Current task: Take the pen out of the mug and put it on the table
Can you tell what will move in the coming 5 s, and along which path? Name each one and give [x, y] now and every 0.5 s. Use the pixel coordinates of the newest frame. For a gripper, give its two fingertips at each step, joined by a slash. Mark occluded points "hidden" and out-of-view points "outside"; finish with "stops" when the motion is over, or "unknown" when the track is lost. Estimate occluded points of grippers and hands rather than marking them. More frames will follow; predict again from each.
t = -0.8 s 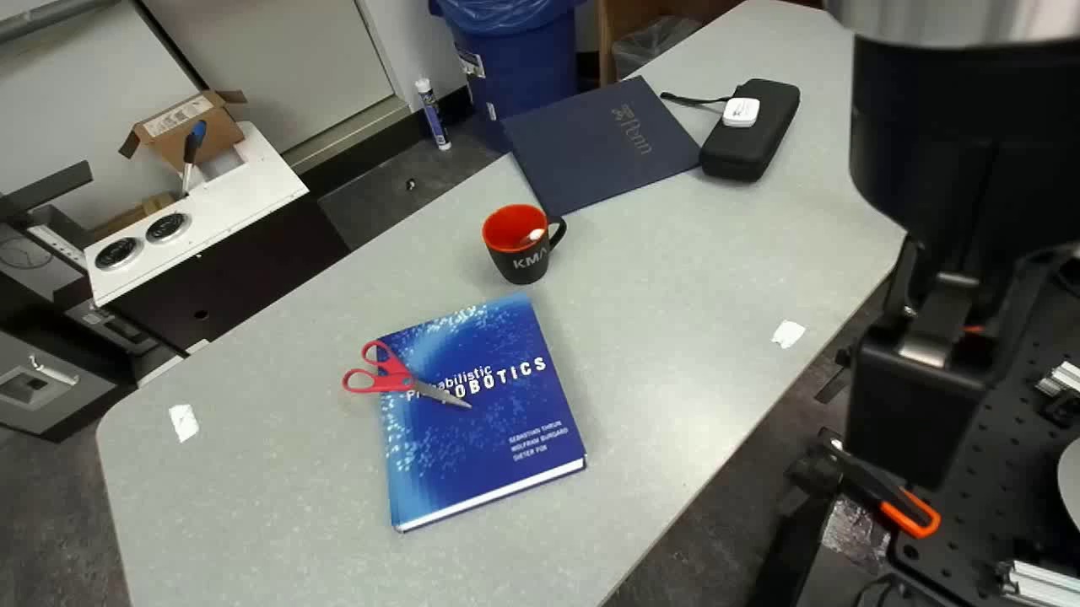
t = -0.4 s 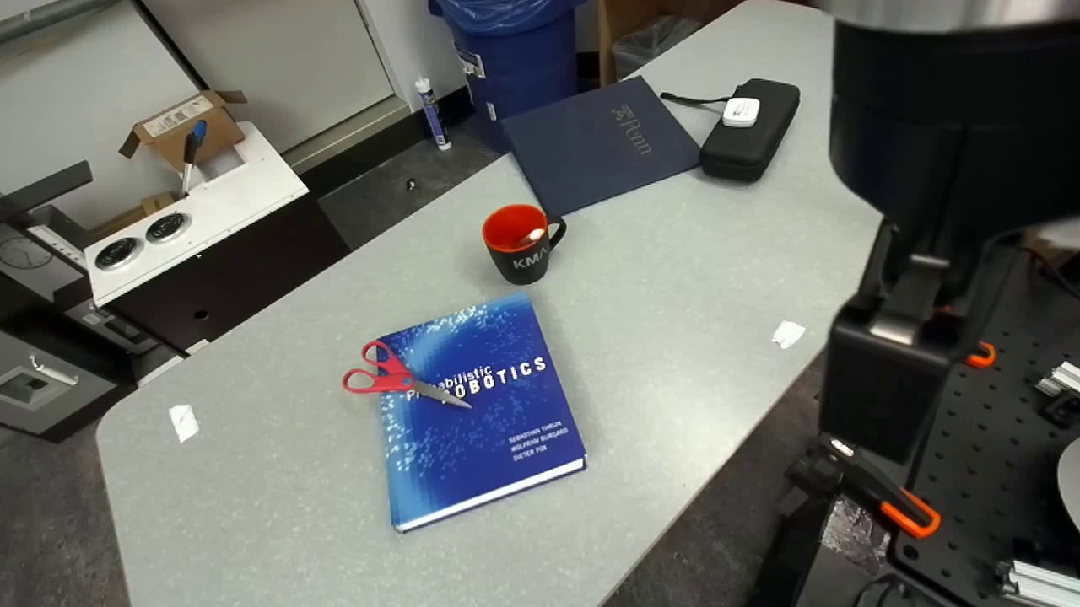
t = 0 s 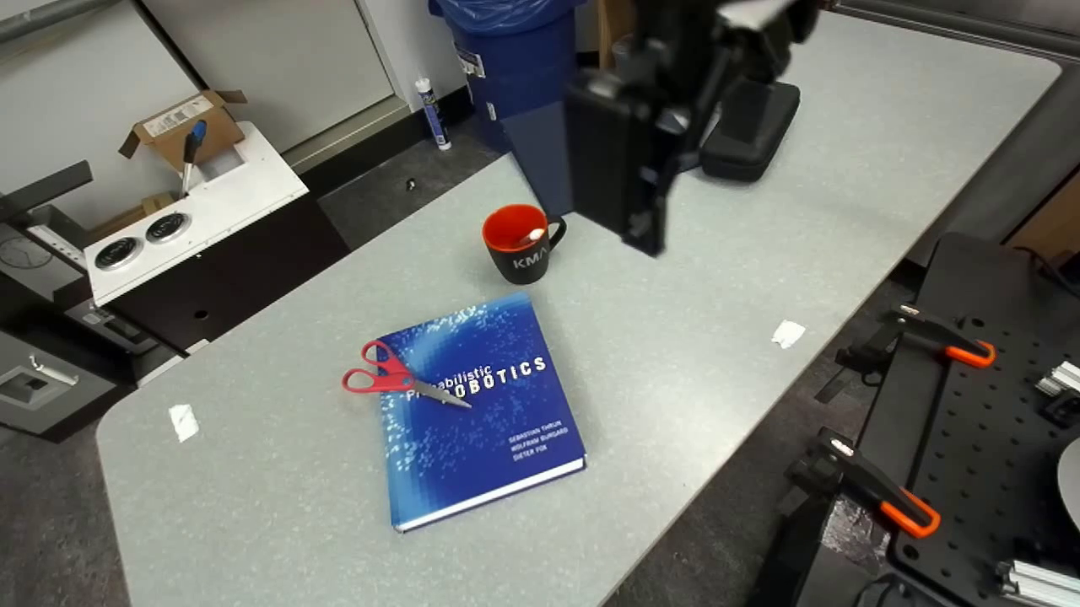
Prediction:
gray and white pen: [528, 250] [528, 250] [528, 250] [528, 250] [528, 250] [528, 250] [528, 250] [531, 243] [552, 231] [596, 223] [618, 224]
black robot gripper: [643, 241]/[739, 137] [556, 211]/[655, 119] [529, 207]/[613, 137] [506, 206]/[575, 157] [513, 221]/[578, 177] [523, 238]/[585, 196] [533, 247]/[582, 215] [538, 237]/[562, 222] [556, 221]/[566, 216] [599, 214]/[609, 209] [612, 218]/[630, 208]

